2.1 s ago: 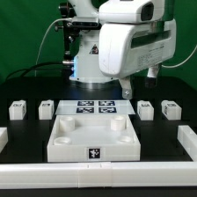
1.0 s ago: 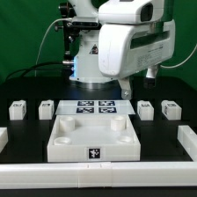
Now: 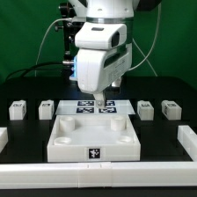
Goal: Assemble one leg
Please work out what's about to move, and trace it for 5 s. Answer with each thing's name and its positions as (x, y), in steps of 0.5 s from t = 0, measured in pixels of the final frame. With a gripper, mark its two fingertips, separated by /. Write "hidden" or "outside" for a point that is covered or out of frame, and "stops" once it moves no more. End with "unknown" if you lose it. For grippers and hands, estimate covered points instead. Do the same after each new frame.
white square tabletop: (94, 138) (94, 138) (94, 138) (94, 138) (94, 138) (94, 138) (95, 137) (96, 138) (107, 142) (130, 147) (144, 149)
gripper: (102, 106)/(113, 96) (101, 109)/(108, 98) (100, 116)/(102, 103) (101, 117)/(100, 105) (101, 124)/(99, 110) (101, 127)/(99, 115) (101, 122)/(100, 120) (101, 122)/(100, 121) (111, 125)/(111, 123) (134, 130)/(133, 128) (146, 132)/(146, 131)

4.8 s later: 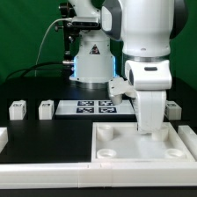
white square tabletop: (141, 149) (149, 149) stops
gripper: (142, 132)/(141, 130) (148, 132)/(148, 131) (150, 139)/(144, 125) (145, 125)/(142, 111) (143, 113)/(143, 103) (140, 114)/(145, 103) (132, 112)/(154, 105) (147, 108)/(174, 105) (164, 107)/(191, 104) (160, 107)/(186, 103) (160, 105)/(186, 103)

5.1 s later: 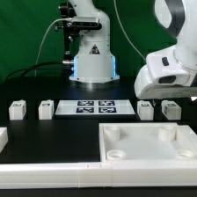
white table leg with markers: (171, 110) (171, 110) (171, 110) (171, 110) (171, 110) (171, 110) (171, 110) (170, 110) (168, 94) (168, 94) (167, 88)
gripper: (160, 105)/(186, 103) (163, 107)/(189, 105) (162, 107)/(187, 106) (164, 108)/(189, 107) (163, 110)/(187, 108) (159, 111)/(184, 110) (162, 111)/(181, 110) (165, 111)/(176, 111) (164, 96)/(175, 95) (164, 95)/(175, 94) (163, 94)/(175, 94)

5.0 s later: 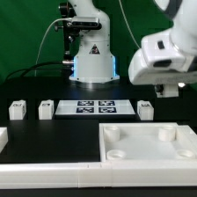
white table leg with markers: (167, 88) (168, 85) (164, 88) (166, 93) (164, 92) (171, 89) (170, 92) (174, 94) (172, 102) (174, 106) (181, 110)
gripper: (163, 94)/(175, 94) (162, 85)/(174, 84) (156, 89)/(169, 87) (158, 91)/(172, 89) (157, 90)/(171, 88) (163, 87)/(178, 84) (161, 90)/(177, 88) (167, 91)/(184, 89) (163, 98)/(180, 97) (164, 101)/(181, 100) (169, 105)/(187, 103)

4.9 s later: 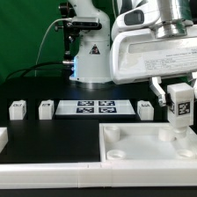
white table leg with markers: (180, 110) (183, 114) (186, 117) (184, 121) (186, 125) (186, 131) (187, 135) (188, 136) stops
gripper: (170, 105)/(188, 103) (171, 107)/(188, 105) (177, 111)/(194, 109) (174, 115)/(191, 113) (176, 119)/(193, 117) (177, 125)/(194, 123) (177, 130)/(194, 128) (179, 130)/(195, 128) (168, 131)/outside (163, 127)/outside (163, 117)/outside

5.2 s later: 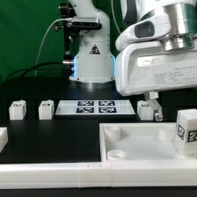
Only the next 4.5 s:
gripper: (164, 119)/outside (172, 117)/outside (171, 120)/outside (167, 127)/outside (178, 128)/(195, 124) (178, 127)/(195, 124) (176, 126)/(195, 126) (179, 123)/(194, 128) (181, 122)/(194, 129) (179, 120)/outside

